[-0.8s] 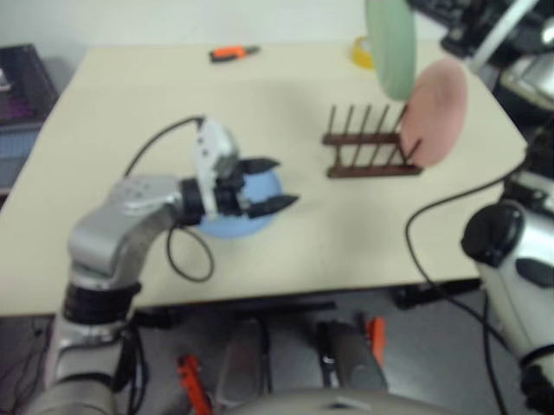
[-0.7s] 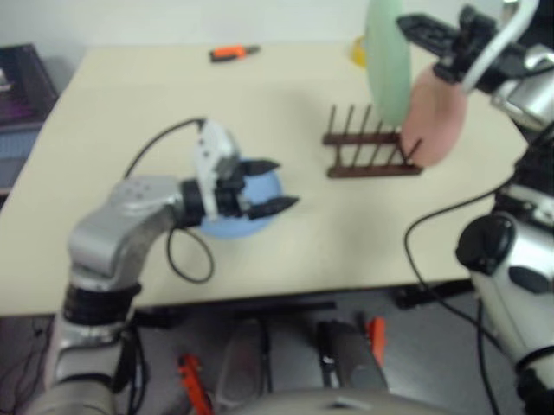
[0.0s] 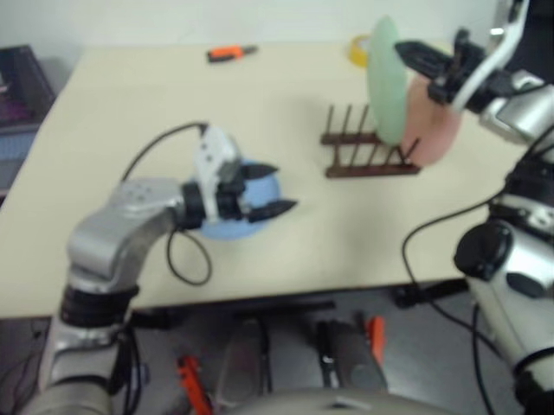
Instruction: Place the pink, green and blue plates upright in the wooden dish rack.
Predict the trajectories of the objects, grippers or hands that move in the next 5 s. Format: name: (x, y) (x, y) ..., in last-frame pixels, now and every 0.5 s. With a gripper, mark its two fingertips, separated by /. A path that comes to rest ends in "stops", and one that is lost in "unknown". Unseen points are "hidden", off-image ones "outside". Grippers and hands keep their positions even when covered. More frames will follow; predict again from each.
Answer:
green plate: (388, 81) (392, 87) (397, 94) (397, 107) (393, 111) (392, 111) (397, 113) (402, 114) (394, 113) stops
blue plate: (233, 197) (233, 197) (233, 197) (233, 197) (230, 197) (232, 196) (239, 195) (248, 192) (266, 128) (262, 122) (289, 87)
left gripper: (280, 170)/(299, 202) (278, 171)/(297, 205) (279, 171)/(298, 205) (270, 169)/(289, 204) (198, 159)/(223, 190) (162, 164)/(187, 187) (195, 181)/(205, 196) (218, 185)/(216, 193) (234, 85)/(230, 93) (226, 88)/(222, 97) (209, 114)/(214, 127)
right gripper: (397, 43)/(394, 47) (406, 48)/(403, 52) (400, 58)/(396, 61) (427, 64)/(414, 82) (393, 108)/(384, 137) (330, 150)/(326, 179) (320, 157)/(315, 185) (313, 161)/(308, 189) (248, 169)/(248, 199) (264, 166)/(264, 176) (289, 110)/(288, 118)

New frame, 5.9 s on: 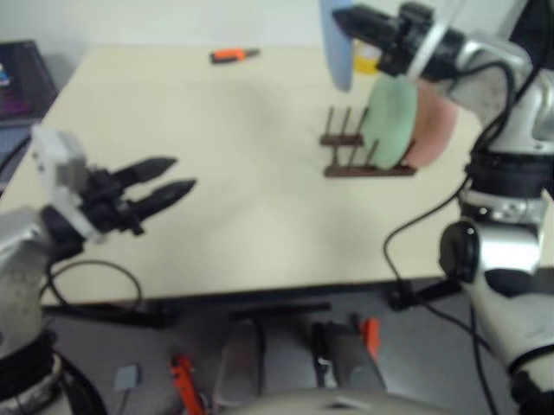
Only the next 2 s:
green plate: (390, 114) (380, 112) stops
blue plate: (337, 24) (340, 78) (340, 101) (340, 108) (337, 112)
left gripper: (177, 160)/(197, 181) (202, 163)/(219, 184) (191, 156)/(209, 178) (163, 143)/(183, 166) (132, 126)/(153, 151)
right gripper: (335, 10)/(332, 14) (341, 64)/(338, 67) (375, 87)/(368, 97) (429, 98)/(418, 117) (466, 107)/(453, 131)

